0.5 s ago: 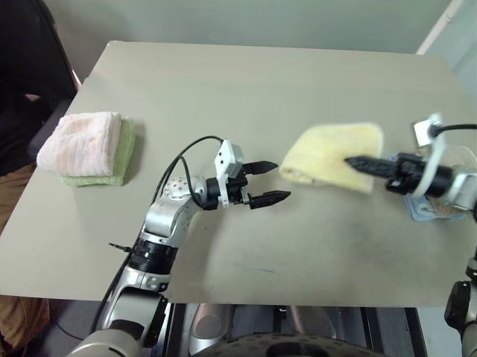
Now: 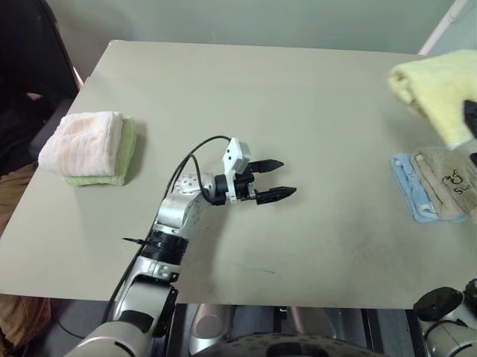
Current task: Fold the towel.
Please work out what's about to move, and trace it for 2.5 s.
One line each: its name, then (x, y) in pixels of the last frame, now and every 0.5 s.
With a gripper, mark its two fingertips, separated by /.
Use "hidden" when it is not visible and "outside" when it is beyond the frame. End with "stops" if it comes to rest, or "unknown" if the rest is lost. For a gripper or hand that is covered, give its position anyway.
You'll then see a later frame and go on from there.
yellow towel: (443, 96) (452, 123) (462, 149) (470, 167) stops
left gripper: (297, 189)/(284, 164) (298, 188)/(286, 163) (300, 188)/(287, 162) (301, 187)/(288, 162) (302, 180)/(288, 154) (285, 177)/(273, 148)
right gripper: (464, 108)/(464, 101) outside outside outside outside (415, 158)/(453, 136)

